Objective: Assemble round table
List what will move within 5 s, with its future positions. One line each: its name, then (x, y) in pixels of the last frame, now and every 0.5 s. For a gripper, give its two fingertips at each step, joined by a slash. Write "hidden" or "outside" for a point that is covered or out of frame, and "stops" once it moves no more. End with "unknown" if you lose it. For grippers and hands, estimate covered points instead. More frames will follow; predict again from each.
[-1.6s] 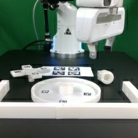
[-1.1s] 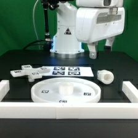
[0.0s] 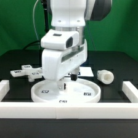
white round tabletop: (66, 91) (66, 91) (67, 91) (73, 92) (79, 93) (85, 93) (90, 94) (93, 94) stops
gripper: (62, 89)/(72, 81) (62, 92)/(72, 84) (64, 91)/(70, 85) (64, 91)/(70, 85) (77, 93)/(82, 87) (89, 94)/(93, 88) (91, 94)/(94, 88) (89, 93)/(95, 84) (86, 75)/(97, 70) (88, 73)/(101, 68) (94, 71)/(114, 69)

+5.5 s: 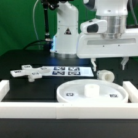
white cylindrical table leg: (106, 76) (106, 76) (106, 76) (106, 76) (106, 76) (106, 76) (105, 65) (105, 64) (105, 55) (105, 61) (102, 60)
gripper: (99, 71)/(119, 70) (94, 71)/(114, 72) (96, 71)/(115, 71) (96, 74)/(116, 74) (97, 78)/(116, 78) (100, 79)/(112, 78) (98, 63)/(110, 63) (98, 65)/(111, 64) (98, 57)/(112, 55) (98, 60)/(112, 59) (97, 56)/(112, 55)

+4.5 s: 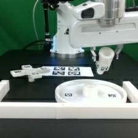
white cylindrical table leg: (105, 61) (102, 60) (99, 61) (95, 66) (92, 73) (91, 75) (90, 75) (89, 76) stops
gripper: (98, 60)/(112, 59) (97, 56)/(112, 55) (90, 53)/(104, 54) (87, 63)/(102, 63) (86, 66)/(100, 66) (85, 70)/(99, 70) (81, 69)/(102, 69) (77, 54)/(100, 55) (75, 56)/(98, 57) (83, 58)/(105, 56) (81, 60)/(103, 57)

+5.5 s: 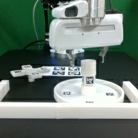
white round tabletop: (89, 93) (89, 93) (88, 93) (90, 93) (92, 93) (93, 93) stops
white cylindrical table leg: (88, 76) (88, 76) (87, 76) (90, 76) (92, 76) (94, 77) stops
gripper: (76, 65)/(98, 62) (77, 68)/(97, 66) (81, 68)/(94, 66) (84, 67)/(99, 67) (87, 67)/(100, 68) (90, 67)/(98, 69) (92, 66)/(98, 69) (88, 66)/(103, 70) (84, 68)/(106, 69) (83, 69)/(107, 68) (85, 71)/(106, 67)

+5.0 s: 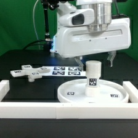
gripper: (85, 71)/(106, 67) (87, 72)/(103, 66) (91, 74)/(98, 68) (94, 75)/(94, 68) (96, 75)/(90, 68) (94, 74)/(90, 70) (92, 74)/(96, 70) (89, 73)/(100, 71) (88, 73)/(101, 71) (87, 72)/(101, 73) (88, 71)/(101, 73)

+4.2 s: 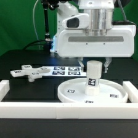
gripper: (87, 72)/(101, 72) (87, 71)/(101, 73) (89, 71)/(99, 73) (92, 70)/(97, 73) (92, 70)/(105, 74) (88, 71)/(108, 72) (85, 72)/(108, 70) (85, 73)/(107, 69) (88, 74)/(105, 69) (92, 74)/(101, 68) (94, 75)/(95, 69)

